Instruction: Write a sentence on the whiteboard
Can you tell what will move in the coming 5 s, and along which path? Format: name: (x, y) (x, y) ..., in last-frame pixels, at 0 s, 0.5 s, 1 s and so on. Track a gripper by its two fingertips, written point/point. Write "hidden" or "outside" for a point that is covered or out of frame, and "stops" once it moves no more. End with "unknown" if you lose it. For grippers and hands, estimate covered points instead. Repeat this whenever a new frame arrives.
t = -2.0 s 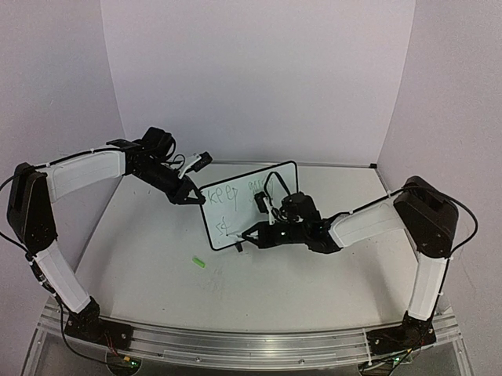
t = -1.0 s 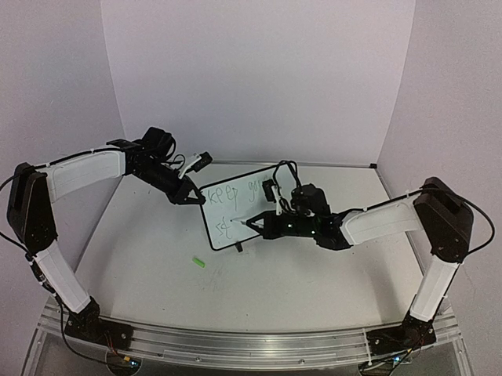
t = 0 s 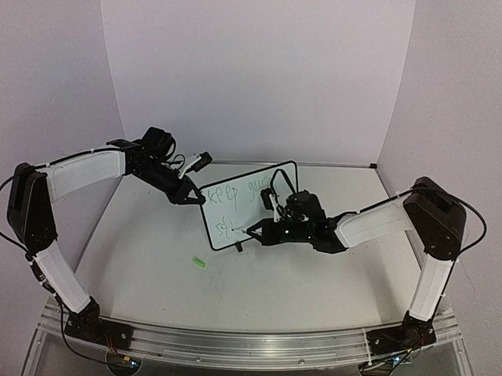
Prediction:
white marker pen: (248, 232) (248, 232) (248, 229) (249, 224) (255, 222) (255, 223) (254, 226) (253, 228) (253, 225) stops
right gripper: (246, 233)/(247, 230) (246, 233)/(247, 230) (247, 230)/(248, 227) (248, 226)/(249, 222) (253, 223)/(254, 220) (253, 224)/(254, 221) (252, 226)/(253, 223) (251, 229)/(252, 226) (252, 226)/(252, 223) stops

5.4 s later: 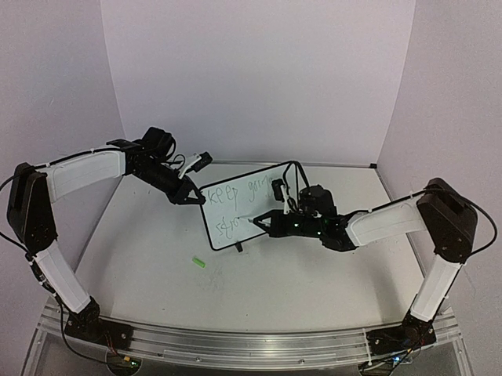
white marker pen: (254, 221) (254, 225) (255, 229) (256, 227) (258, 225) (259, 223) (261, 222) (263, 220) stops
right gripper: (253, 222)/(253, 219) (253, 225)/(254, 222) (253, 230)/(254, 226) (255, 228)/(255, 225) (256, 226)/(257, 223) (257, 225)/(258, 222) (260, 223)/(260, 220) (262, 221)/(263, 218) stops

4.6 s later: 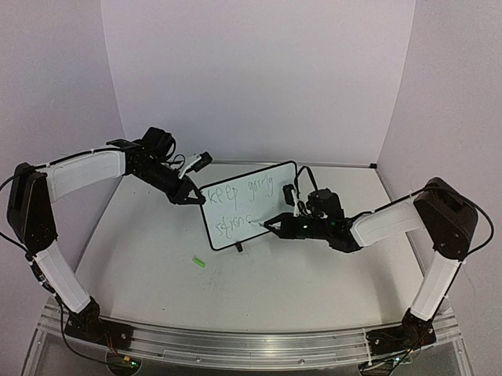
white marker pen: (264, 225) (266, 220) (265, 223) (264, 233) (262, 230) (268, 223) (270, 225) (272, 223) (281, 217) (289, 211) (296, 207)
right gripper: (263, 226)/(264, 222) (264, 221)/(265, 218) (263, 224)/(264, 221) (262, 234)/(263, 231) (261, 231)/(261, 227) (267, 224)/(268, 221) (269, 226)/(270, 223) (271, 224)/(271, 221) (279, 218)/(280, 215) (287, 211)/(289, 208) (294, 208)/(296, 204)

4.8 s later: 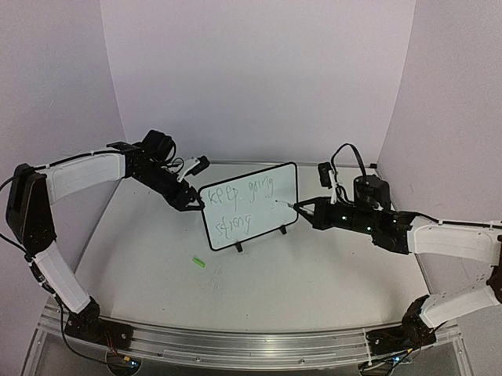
white marker pen: (294, 207) (298, 206) (300, 205) (300, 207) (300, 207) (300, 208) (300, 208) (300, 208) (301, 208) (302, 210) (305, 212)
green marker cap: (198, 262) (198, 262) (198, 262) (198, 262) (199, 263) (200, 265) (204, 270) (206, 272) (203, 273) (210, 277) hidden
left gripper: (203, 208)/(204, 204) (198, 206)/(199, 202) (198, 228)/(199, 224) (204, 244)/(205, 240) (209, 257)/(210, 253) (212, 267)/(213, 264) (209, 278)/(210, 274) (206, 275)/(207, 271) (210, 276)/(210, 271) (215, 282)/(213, 276) (220, 280)/(215, 276)
right gripper: (293, 208)/(294, 204) (297, 208)/(298, 204) (299, 207)/(300, 204) (299, 208)/(300, 205) (299, 209)/(300, 206) (299, 210)/(300, 207) (299, 210)/(300, 207) (299, 210)/(300, 207) (300, 210)/(300, 207) (301, 211)/(302, 208) (304, 214)/(305, 210)

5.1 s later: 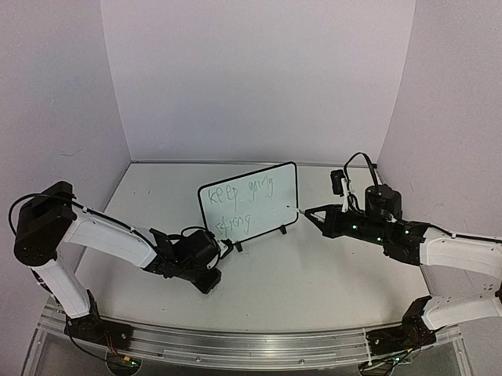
white marker pen: (305, 212) (305, 212) (306, 214) (287, 228) (277, 250) (272, 262) (269, 266) stops
green marker cap: hidden hidden hidden (219, 274) (231, 279) (234, 283) stops
left gripper: (220, 280)/(216, 276) (218, 280)/(215, 276) (217, 280)/(214, 278) (218, 279)/(216, 275) (228, 284)/(226, 280) (230, 288)/(229, 284) stops
right gripper: (304, 214)/(305, 211) (304, 214)/(305, 211) (305, 216)/(306, 213) (285, 229)/(286, 225) (278, 252)/(277, 247) (273, 263)/(271, 258) (270, 267)/(268, 262) stops

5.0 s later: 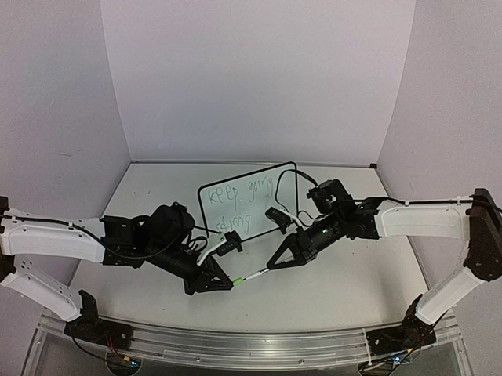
green marker cap: (237, 282) (238, 282) (238, 281) (238, 281) (237, 280) (237, 280) (239, 279) (244, 278) (249, 278) (253, 280) (255, 279)
left gripper: (233, 287)/(232, 284) (233, 287)/(232, 284) (233, 287)/(232, 283) (233, 287)/(232, 283) (233, 286)/(231, 282) (233, 286)/(232, 282) (235, 285)/(234, 280) (239, 283)/(238, 279) (245, 283)/(244, 279) (248, 285)/(248, 281) (250, 284)/(249, 280)

